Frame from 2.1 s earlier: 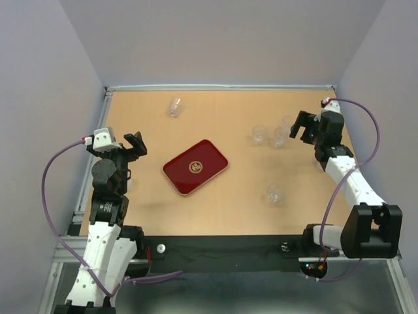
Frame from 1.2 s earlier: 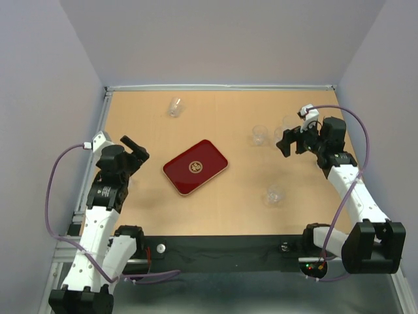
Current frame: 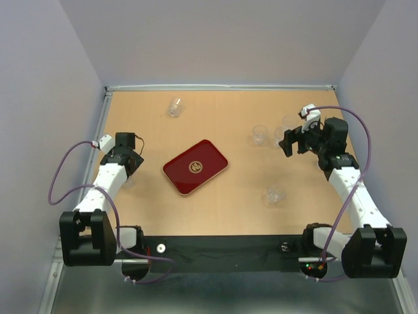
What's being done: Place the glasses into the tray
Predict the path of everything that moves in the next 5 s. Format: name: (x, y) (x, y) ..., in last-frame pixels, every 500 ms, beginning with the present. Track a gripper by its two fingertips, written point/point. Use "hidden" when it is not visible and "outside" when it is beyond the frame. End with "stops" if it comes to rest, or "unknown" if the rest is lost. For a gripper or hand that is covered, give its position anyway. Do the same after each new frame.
clear glass: (129, 180) (129, 180) (140, 168) (156, 151) (185, 142) (201, 147) (205, 148) stops
robot's left gripper: (125, 173)/(135, 163) (129, 170)/(132, 167) (136, 163)/(136, 163) (155, 146)/(156, 146) (189, 139)/(189, 139) (208, 142)/(208, 142) (211, 146)/(212, 146) (207, 140)/(220, 145) (179, 124)/(200, 129) (149, 141)/(173, 144) (147, 141)/(171, 143)
robot's right gripper: (279, 142)/(298, 132) (282, 140)/(302, 131) (283, 139)/(304, 130) (283, 140)/(304, 130) (283, 140)/(303, 130) (283, 141)/(303, 131) (283, 141)/(303, 130) (283, 141)/(303, 130) (276, 159)/(291, 145) (278, 180)/(285, 165) (278, 197)/(279, 181)

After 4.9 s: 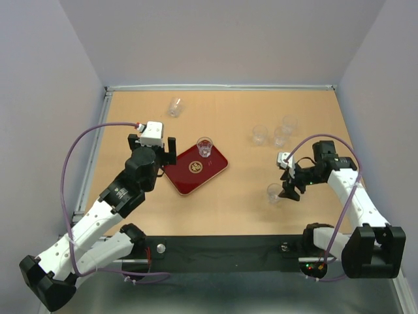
clear glass: (275, 194) (275, 194) (272, 195) (260, 192) (226, 169) (216, 156) stops
robot's right gripper: (278, 195)/(280, 180) (277, 195)/(278, 181) (275, 188)/(276, 186) (258, 183)/(258, 183) (224, 160)/(224, 160) (219, 148)/(219, 148) (217, 152)/(224, 146) (237, 135)/(249, 121) (280, 134)/(298, 126) (310, 147)/(324, 143) (315, 157)/(323, 155)

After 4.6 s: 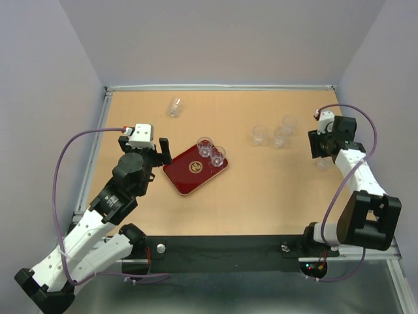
clear glass: (322, 163) (322, 163) (322, 163) (292, 166) (258, 171) hidden hidden hidden hidden hidden (206, 167)
robot's left gripper: (141, 139)/(166, 141) (142, 139)/(167, 141) (142, 139)/(167, 141) (142, 139)/(167, 141) (142, 139)/(167, 141) (126, 142)/(151, 140) (119, 143)/(144, 139) (119, 142)/(145, 139) (119, 142)/(145, 138) (121, 142)/(146, 138) (142, 136)/(167, 138)
robot's right gripper: (312, 151)/(324, 148) (316, 158)/(323, 157) (319, 161)/(320, 161) (303, 157)/(304, 156) (255, 176)/(255, 175) (214, 183)/(214, 182) (204, 178)/(204, 177) (206, 175)/(206, 174) (207, 177)/(207, 169) (203, 166)/(204, 155) (243, 143)/(251, 127)

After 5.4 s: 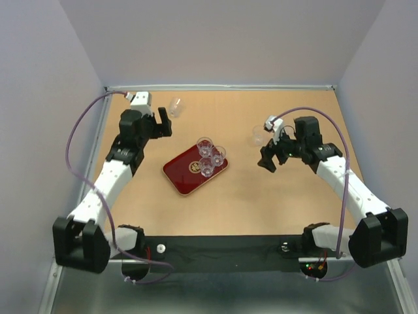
clear glass: (175, 107) (175, 107) (175, 107) (175, 107) hidden (189, 114) (207, 164) (212, 167) (213, 167) (212, 165) (213, 162)
robot's left gripper: (149, 121)/(170, 121) (164, 105)/(182, 106) (163, 109)/(180, 112) (168, 108)/(179, 111) (166, 107)/(178, 110) (196, 121)/(205, 135) (207, 157)/(212, 175) (212, 160)/(217, 178) (213, 159)/(218, 175) (212, 159)/(218, 174) (206, 151)/(218, 175)
robot's right gripper: (257, 162)/(268, 147) (257, 162)/(267, 145) (257, 161)/(267, 143) (257, 162)/(267, 144) (257, 163)/(266, 145) (250, 159)/(256, 145) (229, 158)/(230, 147) (227, 156)/(227, 149) (222, 161)/(222, 156) (219, 158)/(219, 158) (218, 153)/(218, 153)

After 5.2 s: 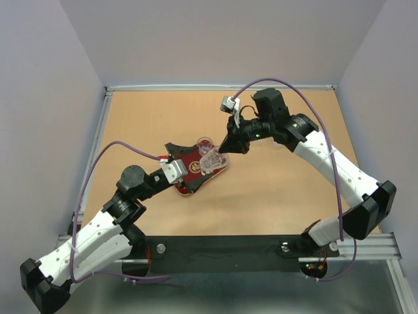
clear glass: (213, 160) (199, 160) (187, 161) (186, 158) (188, 157) stops
robot's left gripper: (198, 148)/(211, 172) (170, 148)/(190, 169) (130, 147)/(158, 157) (122, 148)/(151, 156) (123, 148)/(151, 156) (123, 148)/(152, 156) (126, 148)/(154, 157) (141, 146)/(167, 155) (185, 133)/(206, 142) (227, 125)/(245, 132) (245, 125)/(260, 125)
robot's right gripper: (218, 150)/(218, 150) (211, 138)/(211, 138) (185, 154)/(185, 154) (188, 150)/(188, 150) (193, 149)/(193, 148) (195, 149)/(197, 143) (194, 144)/(196, 137) (224, 126)/(229, 119) (274, 142)/(282, 136) (284, 143)/(295, 138) (286, 139)/(299, 135)

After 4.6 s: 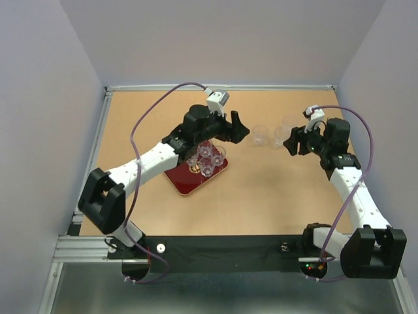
clear glass: (259, 135) (259, 135) (259, 135) (258, 134) (253, 134) (234, 138) (212, 142) (174, 147) (174, 161) (174, 164) (178, 162)
robot's left gripper: (233, 125)/(249, 130) (245, 124)/(260, 124) (246, 125)/(257, 125) (249, 130)/(254, 130) (249, 132)/(250, 132) (243, 114)/(244, 114) (204, 139)/(205, 139) (166, 146)/(167, 146) (166, 162)/(167, 162) (166, 167)/(166, 166) (166, 161)/(171, 158)
robot's right gripper: (284, 142)/(296, 137) (286, 139)/(299, 135) (287, 139)/(300, 134) (287, 138)/(300, 134) (287, 138)/(301, 134) (287, 138)/(301, 134) (287, 139)/(301, 134) (285, 139)/(305, 133) stops

